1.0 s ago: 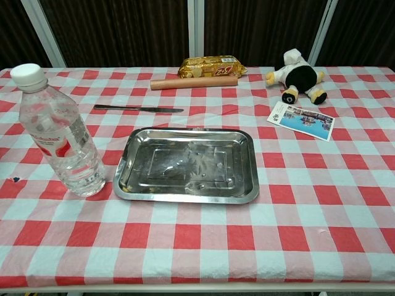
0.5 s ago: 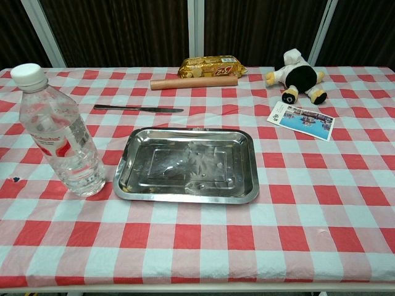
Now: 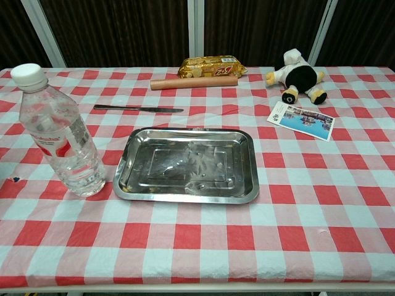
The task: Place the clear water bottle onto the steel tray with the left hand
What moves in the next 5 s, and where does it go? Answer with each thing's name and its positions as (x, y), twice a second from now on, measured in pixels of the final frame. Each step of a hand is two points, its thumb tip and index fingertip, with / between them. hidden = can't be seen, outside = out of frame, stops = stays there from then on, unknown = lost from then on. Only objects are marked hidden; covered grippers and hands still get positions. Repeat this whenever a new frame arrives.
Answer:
clear plastic water bottle: (60, 134) (60, 134) (60, 134) (68, 133) (57, 130) (58, 50) (58, 38) (63, 43) (90, 45) (82, 47) (133, 75)
left robot hand: outside (31, 161)/(42, 97) (62, 161)/(76, 96) (75, 152)/(87, 104) (76, 138)/(69, 100) (75, 50)/(67, 17) (74, 34)/(67, 0) (77, 39)/(69, 0) (106, 41)/(98, 0) (97, 42)/(89, 4) (147, 69)/(142, 27)

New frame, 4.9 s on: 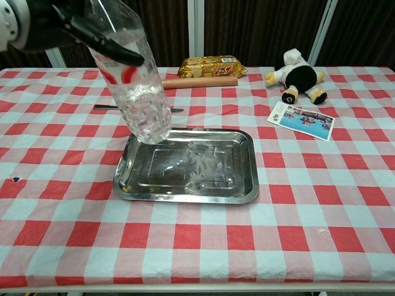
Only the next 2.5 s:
clear plastic water bottle: (129, 69) (148, 98) (162, 117) (166, 121) stops
left robot hand: (143, 61)/(137, 18) (164, 98)/(162, 62) (177, 121)/(180, 87) (178, 115)/(186, 77) outside outside

